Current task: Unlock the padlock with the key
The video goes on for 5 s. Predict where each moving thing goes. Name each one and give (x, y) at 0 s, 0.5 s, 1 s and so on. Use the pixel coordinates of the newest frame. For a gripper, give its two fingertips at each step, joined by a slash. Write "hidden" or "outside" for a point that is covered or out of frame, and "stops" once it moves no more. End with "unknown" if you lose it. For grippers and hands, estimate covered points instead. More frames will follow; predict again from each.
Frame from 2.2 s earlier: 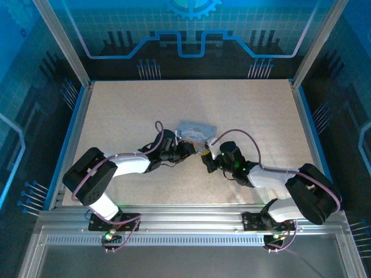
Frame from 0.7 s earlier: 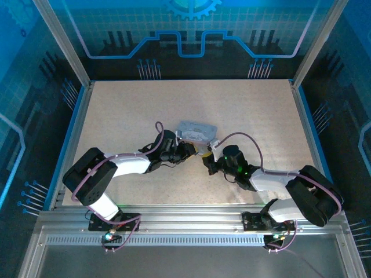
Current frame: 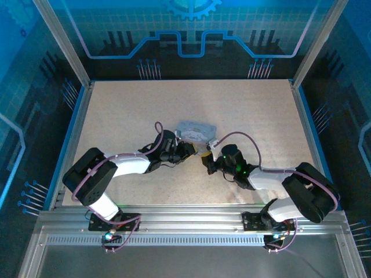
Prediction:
light blue tin box: (195, 137) (194, 136) (194, 136) (192, 137) (192, 137) (191, 137) (192, 138) (192, 139) (192, 140) (192, 142) (192, 145)
small blue padlock: (194, 149) (193, 148) (192, 147) (192, 147) (192, 148) (191, 148) (191, 149) (192, 151) (192, 154) (191, 158) (191, 163)
small silver key: (198, 153) (197, 152) (196, 151) (196, 151) (195, 152) (195, 152) (195, 153) (196, 154) (196, 157) (195, 163) (194, 168)
robot's left gripper: (193, 153)/(195, 151) (192, 151)/(195, 149) (192, 150)/(194, 148) (191, 151)/(193, 149) (191, 151)/(193, 150) (190, 151)/(193, 149) (189, 149)/(192, 147) (190, 149)/(192, 147) (191, 158)/(194, 157) (188, 163)/(194, 159) (181, 168)/(187, 162)
robot's right gripper: (202, 156)/(202, 156) (200, 154)/(200, 154) (200, 154)/(200, 154) (200, 154)/(200, 154) (200, 154)/(200, 154) (198, 153)/(198, 153) (195, 150)/(195, 150) (196, 151)/(196, 151) (197, 161)/(197, 161) (197, 164)/(197, 164) (195, 168)/(195, 168)

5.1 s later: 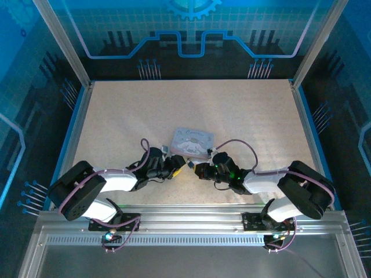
robot's left gripper: (180, 169)/(186, 163) (186, 168)/(190, 162) (188, 166)/(190, 162) (189, 166)/(191, 162) stops
robot's right gripper: (195, 168)/(195, 168) (194, 169)/(194, 169) (194, 169)/(194, 169) (194, 169)/(194, 169) (195, 168)/(196, 168) (196, 168)/(199, 170) (202, 165)/(210, 164) (200, 168)/(211, 153) (199, 177)/(202, 160) (196, 174)/(198, 164) (194, 172)/(195, 166)

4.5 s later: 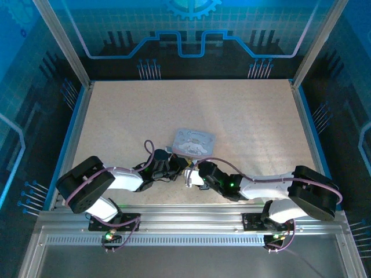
robot's left gripper: (189, 164)/(189, 164) (189, 164)/(189, 163) (189, 163)/(189, 163) (189, 163)/(189, 163) (189, 162)/(189, 162) (190, 160)/(190, 160) (189, 161)/(189, 161) (188, 163)/(190, 159) (185, 164)/(189, 158) (176, 163)/(182, 156) (172, 164)/(179, 158)
robot's right gripper: (196, 174)/(198, 164) (194, 172)/(195, 166) (194, 168)/(195, 166) (194, 167)/(194, 167) (194, 166)/(194, 166) (194, 165)/(195, 165) (193, 167)/(193, 167) stops

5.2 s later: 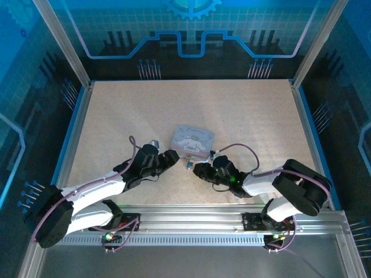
small silver key: (188, 169) (188, 170) (187, 169) (187, 166) (187, 164) stops
robot's left gripper: (168, 163)/(177, 156) (157, 148)/(169, 139) (166, 142)/(176, 136) (166, 151)/(178, 147) (166, 159)/(178, 155) (163, 155)/(176, 150) (158, 150)/(171, 144) (161, 148)/(174, 142) stops
robot's right gripper: (193, 168)/(196, 169) (194, 160)/(201, 162) (193, 156)/(202, 158) (194, 152)/(204, 153) (194, 146)/(203, 146) (198, 152)/(207, 152) (190, 159)/(198, 158) (188, 155)/(193, 154) (187, 153)/(192, 153) (191, 155)/(193, 156) (191, 155)/(192, 155)

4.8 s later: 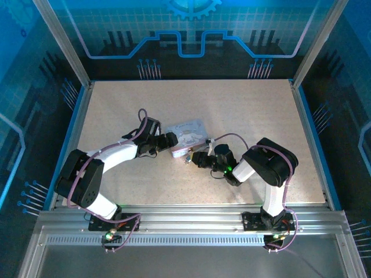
small blue padlock: (189, 158) (188, 158) (188, 157) (187, 157) (187, 157) (187, 158) (190, 155) (194, 153) (195, 161) (194, 181) (199, 185)
small silver key: (187, 162) (186, 161) (185, 160) (185, 160) (184, 160) (184, 160) (186, 158) (190, 155) (193, 160) (191, 175) (197, 177)
robot's left gripper: (162, 147)/(175, 142) (162, 147)/(175, 142) (162, 147)/(175, 141) (162, 147)/(175, 141) (162, 147)/(175, 141) (162, 147)/(175, 141) (162, 147)/(175, 141) (161, 146)/(175, 140) (152, 143)/(166, 137) (147, 149)/(162, 144) (147, 150)/(162, 145)
robot's right gripper: (191, 155)/(192, 155) (191, 154)/(192, 155) (190, 154)/(193, 154) (188, 152)/(192, 152) (188, 152)/(190, 152) (190, 153)/(191, 153) (192, 152)/(192, 152) (198, 149)/(198, 149) (196, 153)/(196, 153) (194, 175)/(194, 175) (199, 177)/(199, 177)

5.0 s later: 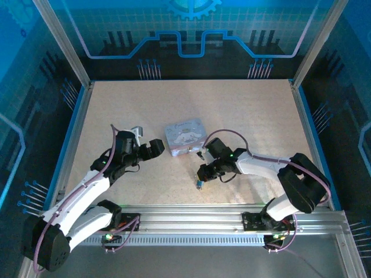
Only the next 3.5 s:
robot's left gripper: (147, 150)/(162, 145) (147, 151)/(162, 145) (143, 149)/(159, 143) (126, 144)/(144, 137) (118, 140)/(138, 136) (118, 135)/(139, 133) (122, 129)/(143, 130) (119, 128)/(139, 128)
robot's right gripper: (199, 177)/(199, 177) (197, 176)/(200, 175) (208, 161)/(213, 159) (235, 151)/(252, 150) (246, 140)/(267, 141) (242, 137)/(263, 135) (240, 134)/(259, 131) (239, 129)/(258, 126)

